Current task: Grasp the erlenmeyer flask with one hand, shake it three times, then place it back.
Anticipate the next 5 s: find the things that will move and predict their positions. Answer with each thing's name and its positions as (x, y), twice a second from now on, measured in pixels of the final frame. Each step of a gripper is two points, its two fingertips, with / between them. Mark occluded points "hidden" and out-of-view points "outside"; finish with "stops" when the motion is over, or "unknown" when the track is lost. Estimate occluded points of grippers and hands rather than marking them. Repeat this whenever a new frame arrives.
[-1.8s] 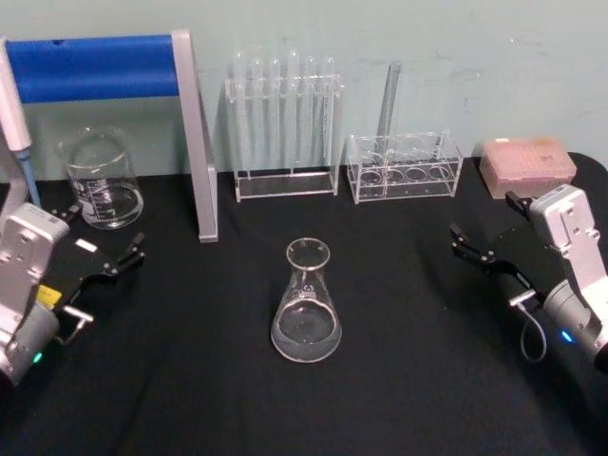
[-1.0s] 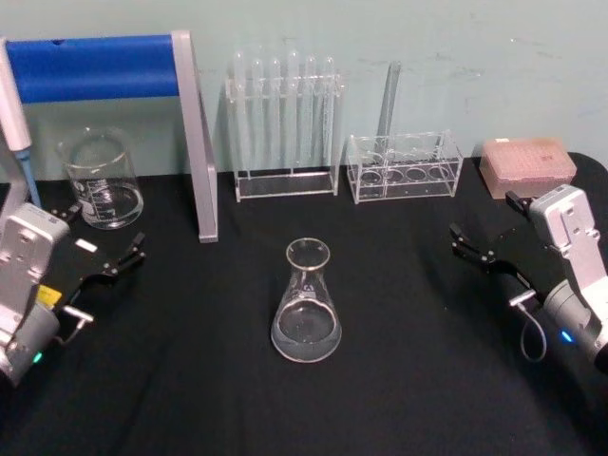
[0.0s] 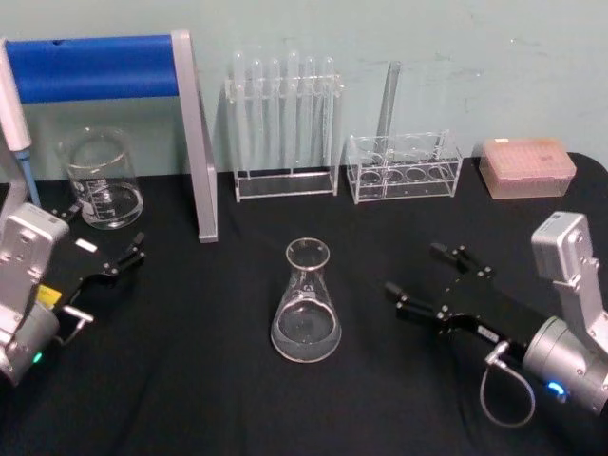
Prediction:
glass erlenmeyer flask: (307, 305) (307, 305) (307, 305) (307, 305) (307, 305) (307, 305) (307, 305) (311, 300) (321, 267) (332, 234) (336, 216)
robot's right gripper: (393, 284)/(437, 246) (347, 316)/(388, 272) (321, 306)/(362, 262) (300, 296)/(340, 252) (285, 279)/(325, 237) (279, 277)/(319, 235) (281, 274)/(316, 237) (290, 264)/(309, 245) (296, 244)/(315, 225) (309, 194)/(330, 175) (323, 167)/(347, 150)

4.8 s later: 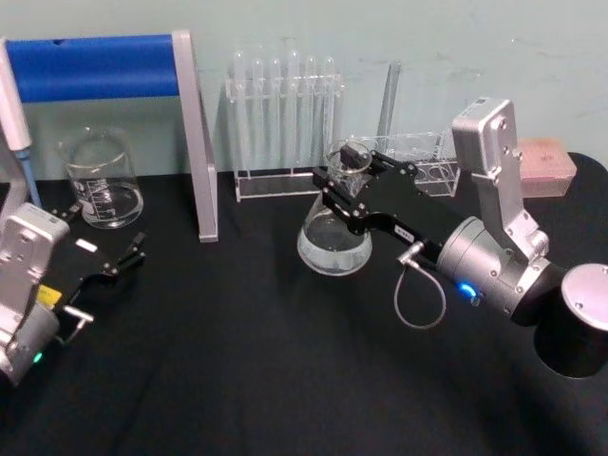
glass erlenmeyer flask: (338, 214) (332, 218) (326, 223) (310, 238) (280, 271) (249, 303) (289, 260) (357, 204) (380, 188) (323, 223) (267, 272)
robot's right gripper: (320, 171)/(344, 153) (322, 167)/(345, 150) (318, 171)/(342, 154) (284, 194)/(307, 176) (236, 238)/(258, 214) (212, 274)/(232, 247) (259, 223)/(281, 201) (343, 158)/(367, 143) (376, 141)/(400, 127) (309, 174)/(333, 157) (236, 235)/(258, 212)

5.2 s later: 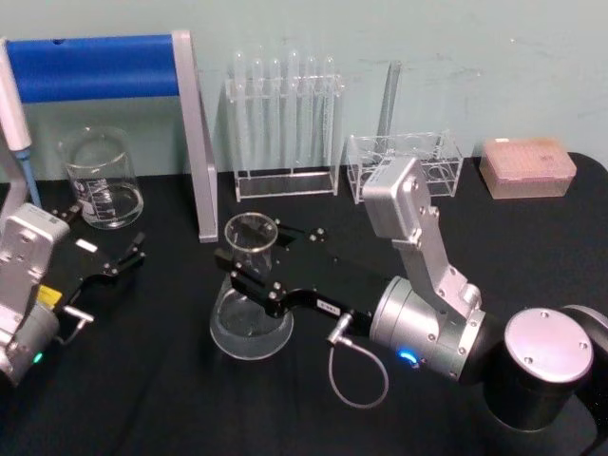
glass erlenmeyer flask: (252, 291) (299, 246) (347, 204) (391, 175) (351, 200) (280, 257) (270, 266) (275, 262) (354, 204) (384, 185) (350, 205)
robot's right gripper: (224, 251)/(245, 226) (245, 225)/(268, 203) (336, 154)/(360, 139) (383, 129)/(408, 117) (342, 149)/(367, 135) (254, 215)/(276, 194) (215, 260)/(236, 235) (248, 223)/(270, 202) (345, 155)/(369, 141) (386, 134)/(411, 122) (335, 158)/(359, 144)

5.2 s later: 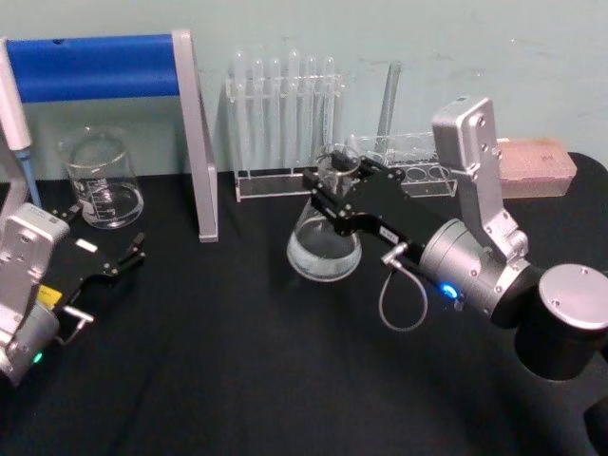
glass erlenmeyer flask: (328, 218) (316, 237) (305, 256) (298, 273) (297, 285) (298, 293) (298, 298) (298, 304) stops
robot's right gripper: (312, 173)/(335, 157) (293, 192)/(316, 174) (284, 214)/(305, 196) (276, 237)/(297, 217) (276, 248)/(296, 229) (276, 257)/(296, 238) (276, 262)/(297, 243) (276, 267)/(297, 249) (276, 268)/(296, 249) (267, 275)/(305, 240) (264, 279)/(309, 238)

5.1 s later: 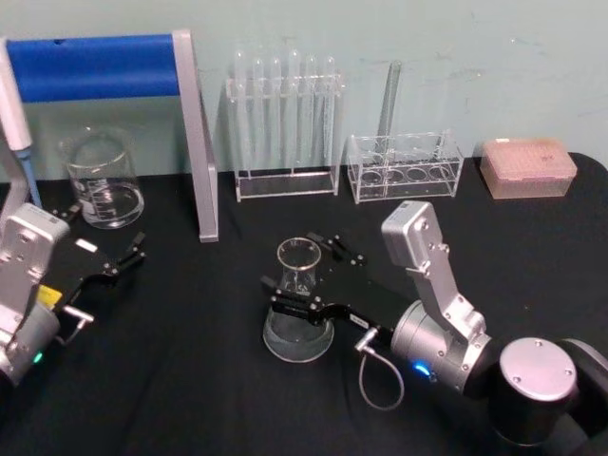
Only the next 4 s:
robot's right gripper: (267, 280)/(311, 238) (298, 297)/(340, 253) (343, 299)/(385, 256) (373, 232)/(423, 203) (383, 203)/(438, 183) (378, 217)/(432, 194) stops

